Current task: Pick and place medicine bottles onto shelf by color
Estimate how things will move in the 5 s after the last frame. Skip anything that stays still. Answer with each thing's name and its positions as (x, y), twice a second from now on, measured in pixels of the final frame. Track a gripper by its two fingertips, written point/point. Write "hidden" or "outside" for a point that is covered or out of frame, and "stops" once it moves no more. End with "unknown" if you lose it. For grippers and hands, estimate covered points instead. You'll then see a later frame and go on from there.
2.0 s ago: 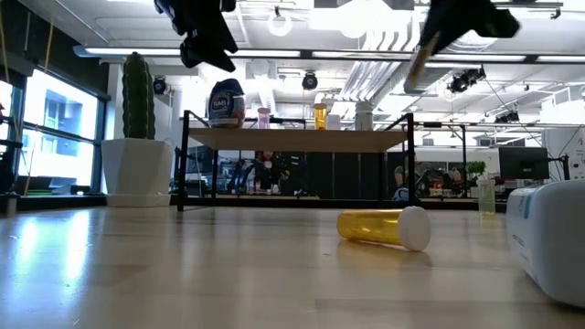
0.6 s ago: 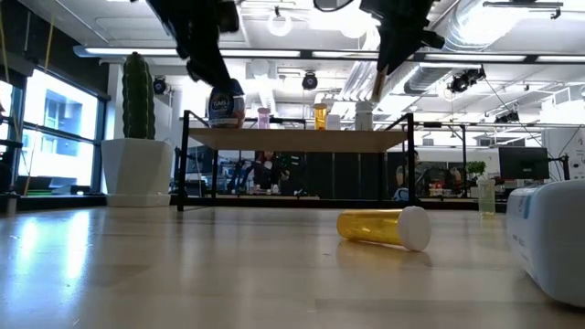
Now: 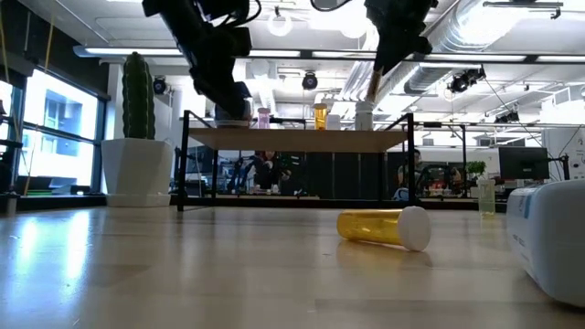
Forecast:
slim amber bottle with white cap: (374, 86) (380, 106) (386, 112) stops
robot's left gripper: (236, 115)/(239, 110) (235, 69)/(237, 59) (227, 49)/(229, 36) (226, 50)/(227, 38) (212, 59)/(212, 47) (183, 53)/(177, 35) (132, 8)/outside outside outside (22, 31)/outside outside
robot's right gripper: (376, 72)/(380, 75) (380, 94)/(384, 96) (385, 104)/(389, 105) (383, 103)/(389, 106) (379, 95)/(388, 98) (384, 68)/(394, 74) (393, 44)/(403, 53) (397, 40)/(405, 49) (398, 41)/(405, 50) stops

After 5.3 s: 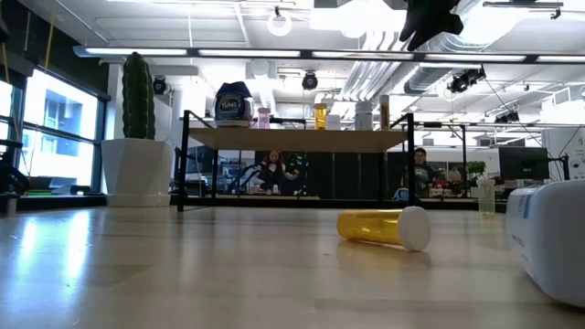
white bottle with blue-striped label: hidden hidden hidden hidden (189, 69) (211, 35) (224, 12) (230, 31) (234, 60) hidden hidden
robot's left gripper: outside outside outside (86, 67)/(79, 46) (179, 58)/(181, 46) (205, 27)/(207, 15) outside (220, 0)/outside (227, 51)/(233, 50) (234, 85)/(240, 82) (228, 106)/(233, 104)
robot's right gripper: (401, 43)/(408, 51) (402, 43)/(409, 51) (402, 43)/(409, 52) (403, 44)/(410, 52) (403, 44)/(410, 52) (403, 45)/(412, 53) (404, 49)/(414, 55) (404, 49)/(415, 56) (406, 51)/(417, 57) stops

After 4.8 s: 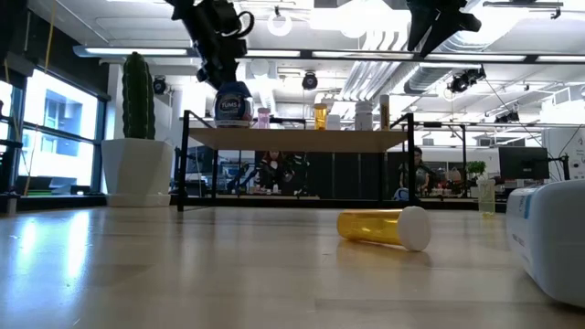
robot's left gripper: (231, 99)/(236, 97) (228, 113)/(232, 110) (229, 113)/(234, 109) (233, 103)/(239, 99) (237, 67)/(243, 58) (244, 59)/(248, 44) (247, 51)/(247, 29) (249, 45)/(247, 19) (250, 41)/(251, 13) (240, 21)/outside (231, 6)/outside
robot's right gripper: (410, 52)/(420, 58) (409, 52)/(420, 58) (410, 52)/(420, 58) (411, 53)/(422, 59) (416, 54)/(427, 59) (430, 45)/(441, 51) (455, 41)/(468, 46) (483, 64)/(501, 74) (528, 35)/(548, 51) (544, 28)/(555, 55) (509, 79)/(526, 85)

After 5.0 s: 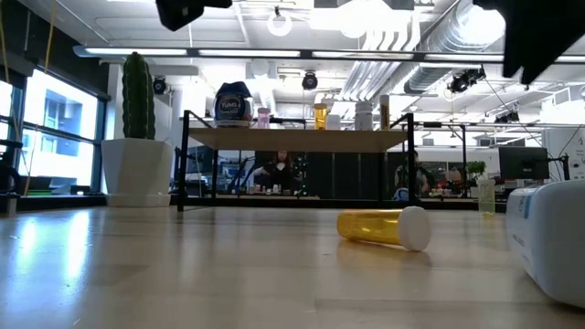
small clear yellowish bottle: (486, 195) (486, 195) (486, 195) (486, 195) (486, 195) (486, 195) (486, 195) (486, 189) (487, 178) (489, 168) (443, 111)
robot's left gripper: (231, 6)/outside (239, 24)/outside (248, 44)/(253, 28) (247, 51)/(253, 38) (246, 55)/(254, 43) (246, 55)/(254, 43) (246, 55)/(254, 42) (246, 55)/(253, 42) (247, 55)/(253, 43) (246, 60)/(252, 48) (243, 64)/(249, 51)
robot's right gripper: (509, 79)/(526, 85) (479, 69)/(502, 74) (478, 106)/(505, 109) (473, 148)/(501, 152) (468, 167)/(495, 172) (469, 181)/(496, 187) (470, 194)/(493, 197) (473, 194)/(487, 196) (474, 194)/(485, 196) (482, 168)/(494, 170) (441, 117)/(453, 123)

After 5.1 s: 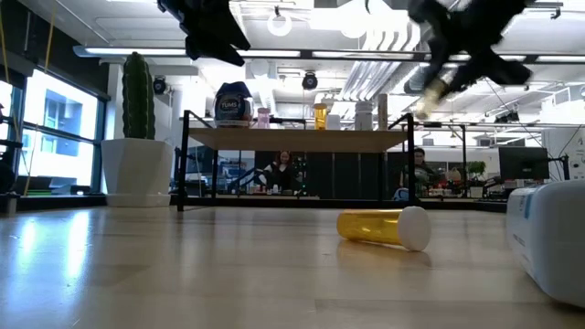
small clear yellowish bottle: (431, 98) (367, 58) (345, 76) (344, 101) (342, 109) (341, 111) (346, 114) (351, 116) stops
robot's right gripper: (424, 98)/(434, 105) (363, 52)/(371, 59) (339, 73)/(347, 77) (337, 103)/(345, 106) (332, 102)/(339, 104) (336, 107)/(341, 110) (342, 110)/(347, 112) (347, 112)/(352, 114) (348, 113)/(354, 116) (345, 112)/(354, 116) (342, 86)/(351, 90)

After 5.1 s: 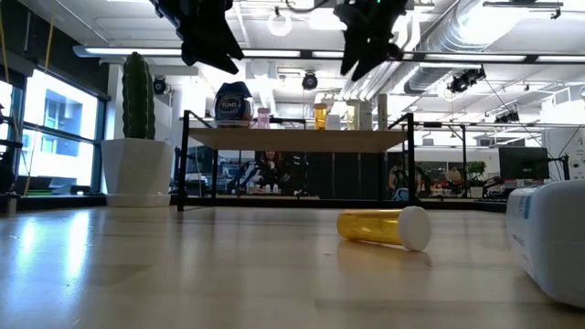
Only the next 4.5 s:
robot's left gripper: (237, 73)/(242, 60) (237, 65)/(240, 50) (211, 57)/(214, 35) (160, 50)/(161, 24) (141, 39)/(140, 7) (142, 38)/(140, 6) (143, 38)/(141, 6) (143, 38)/(141, 6) (143, 38)/(141, 6) (148, 39)/(143, 10)
robot's right gripper: (342, 77)/(352, 82) (352, 21)/(362, 33) (386, 21)/(394, 36) (465, 45)/(473, 62) (556, 49)/(570, 70) (557, 51)/outside (566, 110)/outside (581, 176)/outside outside outside

